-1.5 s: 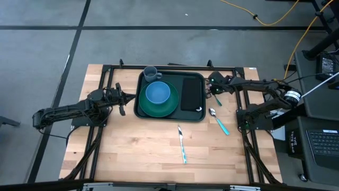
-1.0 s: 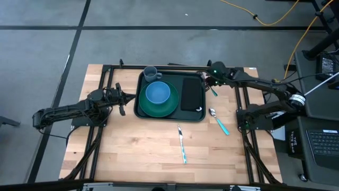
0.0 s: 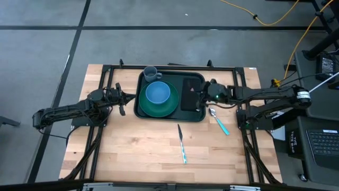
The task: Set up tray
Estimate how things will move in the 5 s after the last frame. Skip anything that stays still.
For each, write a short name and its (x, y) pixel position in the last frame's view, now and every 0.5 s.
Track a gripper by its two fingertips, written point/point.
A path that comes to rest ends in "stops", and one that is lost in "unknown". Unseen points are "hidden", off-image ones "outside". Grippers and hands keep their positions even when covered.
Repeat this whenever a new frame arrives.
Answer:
fork with teal handle: (200, 100) (199, 101) (198, 102) (197, 103) (195, 95) (193, 94) stops
robot's right gripper: (194, 92)/(194, 92) (196, 95)/(196, 94) (195, 96)/(195, 96) (192, 95)/(192, 95) (194, 88)/(194, 88) (190, 86)/(191, 86) (193, 90)/(193, 90) stops

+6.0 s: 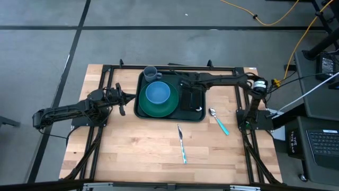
robot's right gripper: (191, 88)/(192, 88) (194, 91)/(195, 90) (195, 100)/(196, 100) (206, 111)/(206, 111) (215, 119)/(215, 119) (219, 121)/(220, 120) (219, 123)/(222, 120) (218, 125)/(222, 120) (216, 123)/(220, 119) stops

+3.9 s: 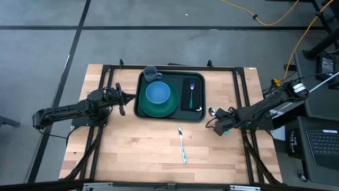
spoon with teal handle: (219, 121) (219, 121) (219, 121) (217, 119) (212, 117) (208, 114) (201, 115) (191, 113) (183, 103) (181, 92) (183, 88)
robot's right gripper: (216, 124)/(220, 119) (215, 121)/(219, 117) (216, 121)/(219, 118) (217, 121)/(218, 120) (214, 117)/(215, 117) (206, 113)/(207, 112) (198, 114)/(199, 113) (190, 115)/(191, 114) (181, 104)/(182, 103) (180, 89)/(181, 89) (183, 87)/(184, 87)

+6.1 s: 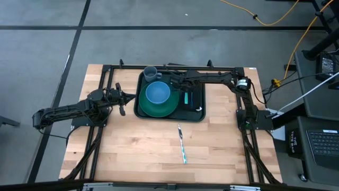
robot's right gripper: (186, 89)/(187, 89) (186, 89)/(187, 89) (185, 91)/(187, 91) (184, 91)/(187, 91) (187, 89)/(191, 89) (190, 85)/(193, 84) (185, 106)/(189, 104) (187, 124)/(190, 121) (190, 138)/(193, 135) (187, 139)/(190, 136) (184, 142)/(187, 139)

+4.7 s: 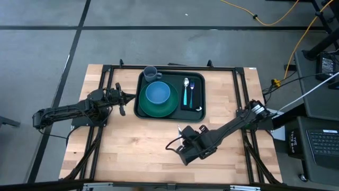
knife with teal patterned handle: (182, 144) (182, 144) (182, 144) (182, 144) (182, 144) (182, 144) (182, 143) (182, 138) (182, 136) (195, 131) (202, 121)
robot's right gripper: (186, 140)/(189, 137) (181, 142)/(184, 139) (179, 146)/(182, 144) (180, 144)/(183, 142) (180, 144)/(183, 142) (180, 143)/(181, 143) (182, 142)/(182, 142) (181, 138)/(182, 138) (180, 136)/(180, 136) (187, 126)/(187, 126) (196, 112)/(196, 112)

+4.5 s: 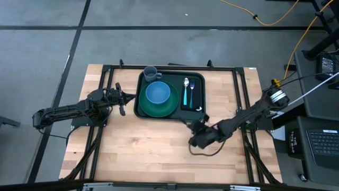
knife with teal patterned handle: (195, 131) (202, 121) (202, 108) (202, 93) (200, 89) (198, 91) (197, 93) stops
robot's right gripper: (187, 126)/(187, 126) (196, 112)/(196, 112) (195, 102)/(195, 101) (200, 90)/(201, 90) (200, 88)/(200, 88) (198, 92)/(199, 92) (196, 95)/(197, 95) (197, 94)/(197, 94) (198, 96)/(198, 96) (196, 95)/(197, 95) (195, 94)/(196, 94)

